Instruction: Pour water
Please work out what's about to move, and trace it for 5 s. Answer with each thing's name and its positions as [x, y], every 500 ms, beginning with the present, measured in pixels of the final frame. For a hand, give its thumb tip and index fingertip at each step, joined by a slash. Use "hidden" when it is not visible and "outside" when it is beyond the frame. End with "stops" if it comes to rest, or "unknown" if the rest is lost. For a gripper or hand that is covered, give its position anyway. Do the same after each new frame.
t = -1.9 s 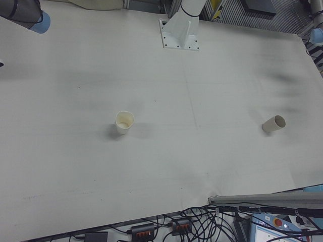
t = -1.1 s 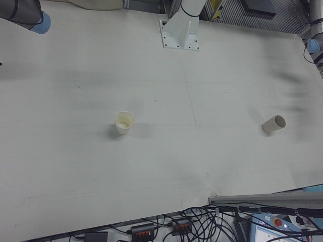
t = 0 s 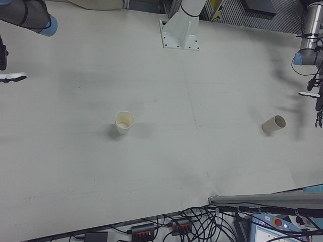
left robot hand: [26, 77]/[0, 126] [27, 78]/[0, 127] [27, 78]/[0, 128] [26, 79]/[0, 128] [25, 79]/[0, 129] [24, 80]/[0, 129] [23, 81]/[0, 131] [22, 83]/[0, 132] stops
right robot hand: [298, 93]/[321, 126] [295, 97]/[319, 131] [290, 101]/[315, 134] [283, 101]/[307, 135] [276, 102]/[298, 136] [272, 103]/[293, 137] [273, 105]/[293, 139] [273, 106]/[294, 141] [272, 107]/[292, 142] [269, 109]/[289, 143] [266, 110]/[286, 143]

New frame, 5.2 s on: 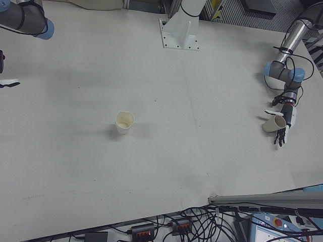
white paper cup: [274, 124] [274, 124] [275, 124] [276, 124] [279, 123] [284, 121] [291, 117] [299, 114] [303, 113] [307, 113] [309, 112]
left robot hand: [20, 83]/[0, 132] [20, 82]/[0, 132] [20, 82]/[0, 131] [20, 82]/[0, 131] [21, 82]/[0, 131] [41, 88]/[20, 137] [73, 96]/[50, 147] [104, 104]/[80, 156] [118, 104]/[97, 154] [125, 102]/[108, 148] [131, 101]/[118, 143]
right robot hand: [265, 111]/[285, 144] [265, 115]/[279, 139] [265, 119]/[274, 134] [267, 120]/[272, 130] [270, 118]/[276, 129] [276, 114]/[283, 126] [284, 111]/[291, 123] [292, 107]/[299, 120] [297, 106]/[304, 119] [301, 106]/[307, 119] [304, 106]/[310, 119]

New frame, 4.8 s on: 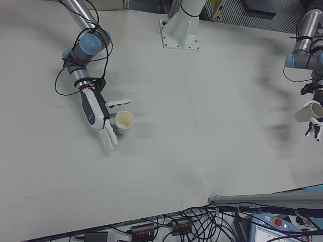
left robot hand: [130, 101]/[116, 144] [134, 102]/[122, 143] [135, 104]/[126, 139] [136, 106]/[131, 135] [137, 109]/[136, 131] [136, 109]/[134, 134] [135, 109]/[131, 138] [134, 109]/[132, 135] [135, 109]/[134, 129] [135, 108]/[133, 126] [136, 108]/[132, 123]

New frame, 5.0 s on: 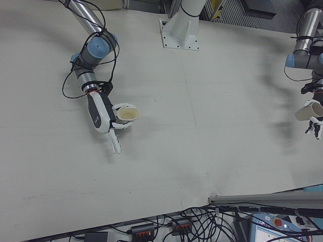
white paper cup: [128, 117] [127, 116] [127, 114] [153, 105] [178, 95] [198, 84] [204, 76] [205, 73] [209, 71] [185, 74] [160, 78]
white paper cup: [310, 111] [302, 108] [293, 104] [267, 97] [240, 90] [224, 85] [223, 85] [223, 84] [223, 85] [255, 97] [287, 109]
left robot hand: [136, 108]/[132, 123] [135, 105]/[132, 123] [136, 102]/[134, 123] [157, 93]/[160, 114] [178, 83]/[186, 105] [201, 71]/[210, 89] [214, 60]/[224, 72] [217, 56]/[229, 64] [222, 54]/[235, 58] [193, 60]/[204, 72] [163, 66]/[173, 86]
right robot hand: [304, 105]/[310, 117] [295, 100]/[301, 113] [285, 95]/[290, 109] [258, 87]/[261, 101] [232, 79]/[232, 93] [216, 75]/[215, 88] [216, 74]/[215, 87] [215, 74]/[214, 86] [216, 74]/[215, 86] [247, 87]/[249, 100] [279, 100]/[283, 114]

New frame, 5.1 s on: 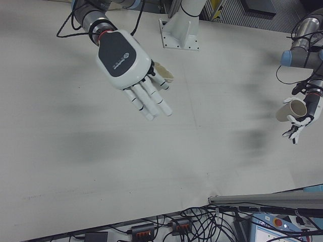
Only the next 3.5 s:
white paper cup: [156, 78] [118, 133] [81, 188] [46, 238] hidden hidden hidden hidden
white paper cup: [291, 111] [298, 111] [305, 110] [311, 110] [309, 112] [306, 113] stops
left robot hand: [159, 67]/[168, 88] [143, 79]/[144, 108] [127, 92]/[121, 127] [113, 104]/[100, 144] [115, 105]/[103, 143] [116, 106]/[107, 142] [118, 106]/[108, 142] [119, 105]/[110, 142]
right robot hand: [283, 102]/[288, 116] [290, 103]/[296, 116] [297, 104]/[303, 116] [304, 105]/[310, 116] [301, 107]/[308, 117] [298, 109]/[306, 119] [297, 109]/[304, 120] [297, 110]/[302, 122]

